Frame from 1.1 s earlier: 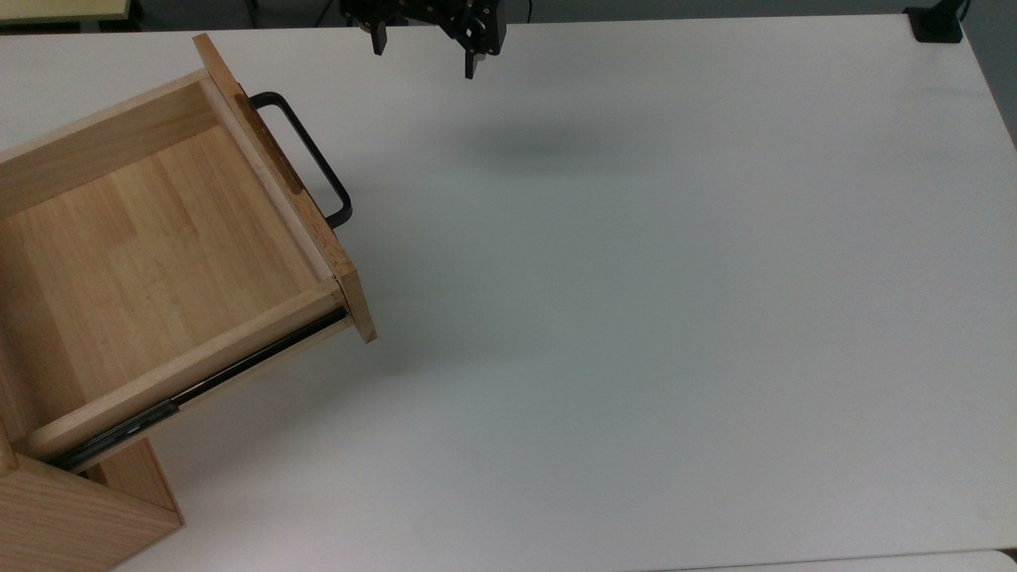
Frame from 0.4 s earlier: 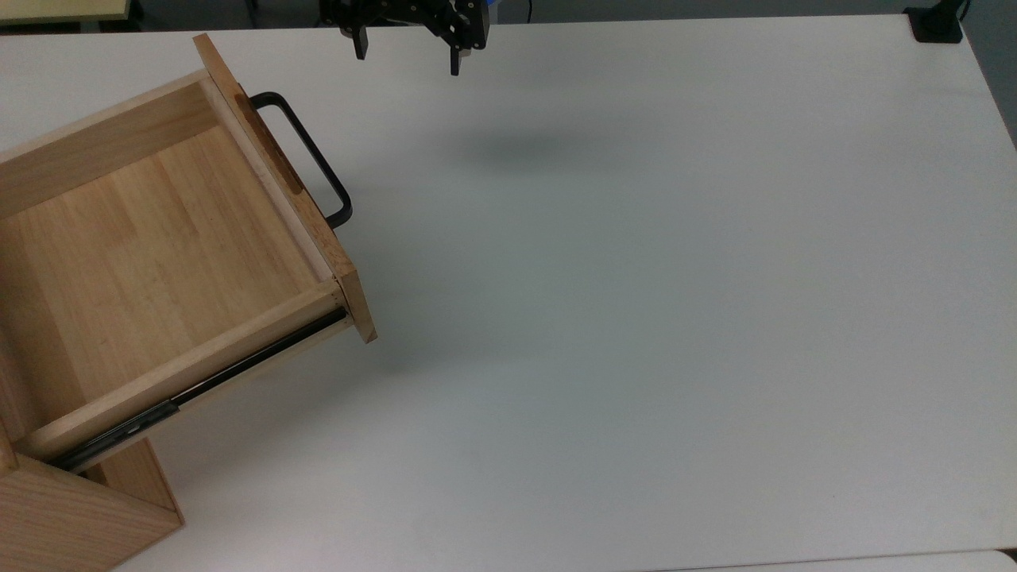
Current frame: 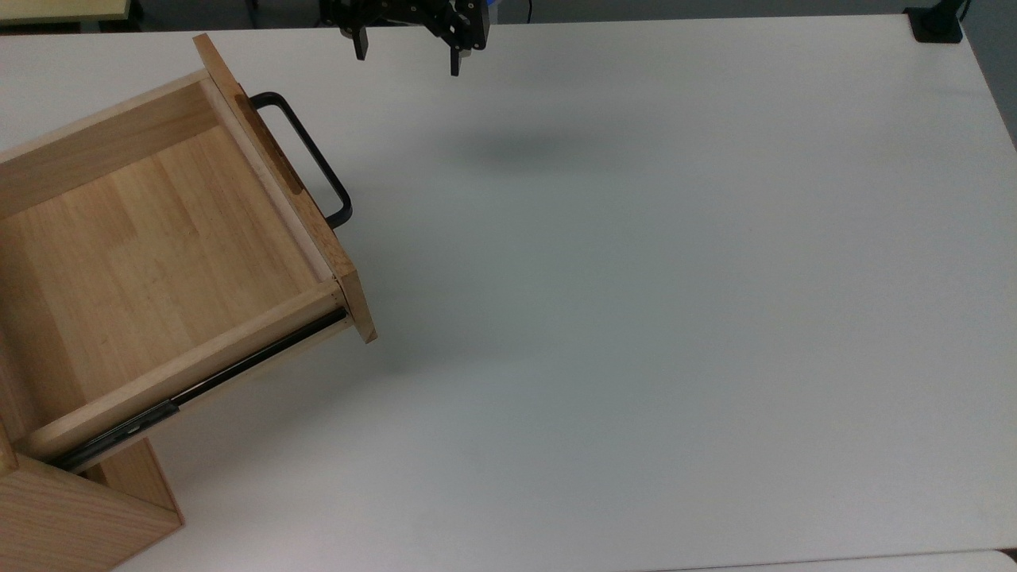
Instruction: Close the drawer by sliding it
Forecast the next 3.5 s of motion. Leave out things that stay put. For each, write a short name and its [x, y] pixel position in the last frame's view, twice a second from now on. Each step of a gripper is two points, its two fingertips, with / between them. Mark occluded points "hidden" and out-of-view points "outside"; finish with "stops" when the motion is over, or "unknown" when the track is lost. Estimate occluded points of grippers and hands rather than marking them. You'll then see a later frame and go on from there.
wooden drawer with black handle: [172, 259] [172, 259] [170, 260] [142, 269] [85, 307] [44, 361] [33, 378] [32, 380]
gripper: [369, 52]/[454, 70] [395, 62]/[450, 73] [409, 106]/[420, 114] [334, 188]/[338, 194] [185, 247]/[187, 253] [79, 282]/[81, 287] [47, 281]/[49, 287] [39, 270]/[45, 286]

